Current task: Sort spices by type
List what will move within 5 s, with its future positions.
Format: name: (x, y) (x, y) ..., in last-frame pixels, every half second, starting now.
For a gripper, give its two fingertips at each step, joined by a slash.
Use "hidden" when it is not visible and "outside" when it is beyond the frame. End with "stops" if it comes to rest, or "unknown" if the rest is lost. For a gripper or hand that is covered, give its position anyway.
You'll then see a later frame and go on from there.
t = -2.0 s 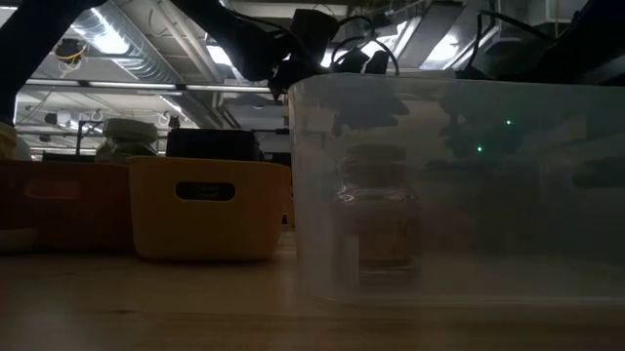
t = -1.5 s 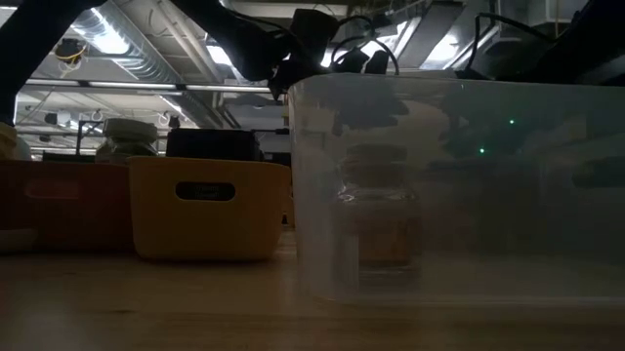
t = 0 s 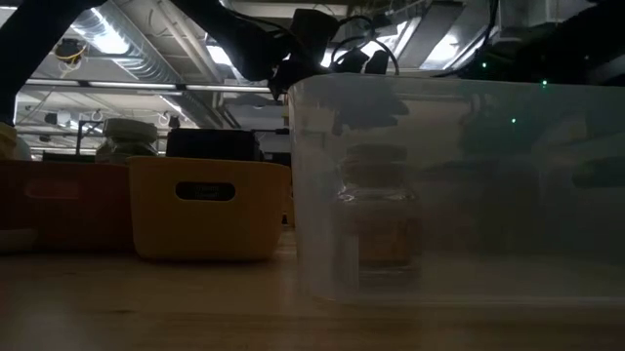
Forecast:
robot's left gripper: (397, 120)/(407, 111) (397, 120)/(407, 111) (397, 120)/(407, 111) (397, 120)/(407, 111) (395, 126)/(405, 118) (402, 126)/(412, 118) (408, 123)/(418, 114) (409, 123)/(419, 114) (409, 123)/(419, 114) (422, 114)/(431, 105) (452, 88)/(457, 84)
robot's right gripper: (464, 198)/(482, 199) (504, 171)/(522, 184) (518, 151)/(536, 168) (540, 104)/(559, 132) (594, 89)/(613, 128) outside outside outside outside outside outside

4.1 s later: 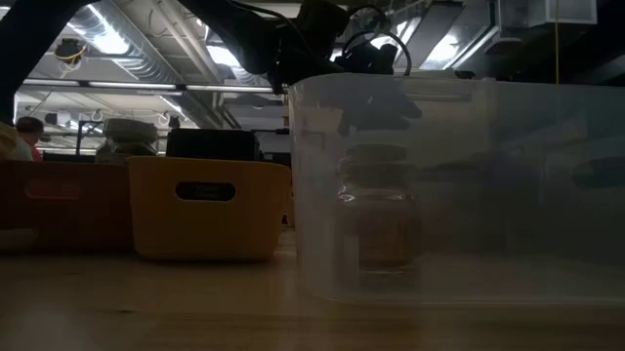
slim dark spice bottle: hidden hidden hidden (518, 55) (508, 59) (498, 59) (488, 59) (481, 59) (481, 51) (478, 41) (473, 41)
robot's left gripper: (409, 123)/(419, 114) (429, 109)/(436, 101) (456, 84)/(460, 80) (467, 74)/(472, 66) (470, 71)/(477, 60) (474, 61)/(480, 51) (467, 80)/(476, 64) (463, 92)/(474, 76) (476, 73)/(483, 64) (487, 55)/(494, 44) (488, 53)/(493, 43)
robot's right gripper: outside outside (597, 122)/(608, 141) (532, 107)/(534, 125) (521, 97)/(513, 114) (516, 94)/(503, 108) (513, 93)/(497, 104) (502, 84)/(489, 96) (506, 80)/(491, 93) (507, 70)/(490, 87) (509, 70)/(490, 88)

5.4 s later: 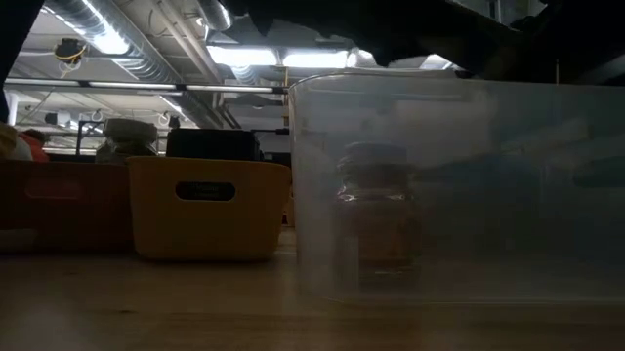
slim dark spice bottle: (469, 41) (430, 18) (412, 6) hidden hidden hidden hidden hidden hidden (408, 20) (387, 75)
robot's left gripper: (466, 44)/(471, 32) (402, 12)/outside (388, 5)/outside outside outside outside outside outside outside (353, 83)/(361, 66) (305, 139)/(313, 132)
robot's right gripper: (513, 67)/(484, 92) (483, 23)/(473, 21) (484, 30)/(489, 19) outside outside outside outside outside outside (428, 1)/(434, 3) (393, 63)/(399, 68)

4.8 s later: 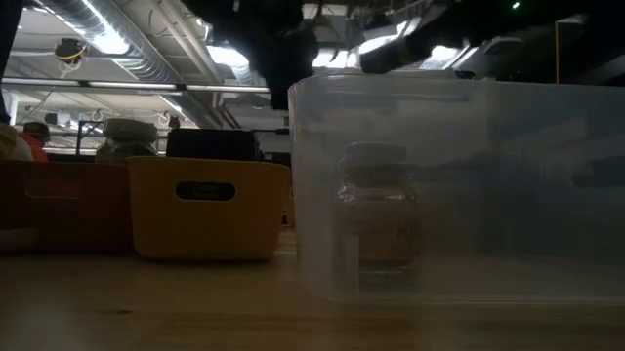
slim dark spice bottle: (395, 54) (377, 99) (365, 122) (373, 131) (382, 143) (381, 162) (379, 180) hidden hidden hidden hidden
robot's left gripper: (321, 119)/(328, 108) (298, 148)/(306, 143) (291, 123)/(297, 115) (270, 76)/(271, 63) (226, 45)/(220, 26) (200, 45)/(190, 24) (185, 57)/(172, 37) (178, 69)/(163, 50) (177, 70)/(163, 51) (177, 70)/(163, 52) (179, 82)/(169, 66)
robot's right gripper: (408, 35)/(414, 39) (378, 86)/(383, 91) (361, 114)/(363, 118) (359, 133)/(360, 134) (366, 151)/(368, 153) (358, 177)/(361, 178) (353, 177)/(357, 178) (359, 145)/(365, 144) (398, 61)/(404, 67) (469, 64)/(473, 77) (521, 41)/(517, 64)

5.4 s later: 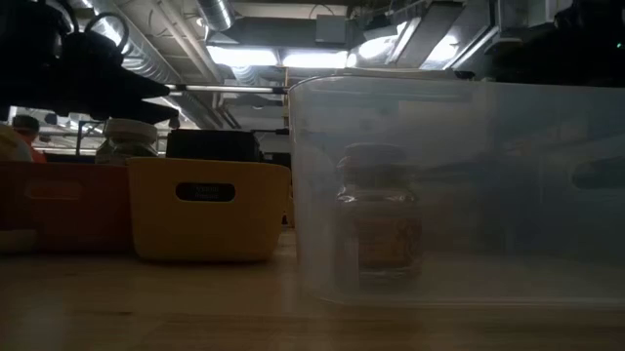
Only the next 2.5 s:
robot's right gripper: (496, 62)/(491, 86) (476, 111)/(477, 126) (474, 122)/(476, 134) stops

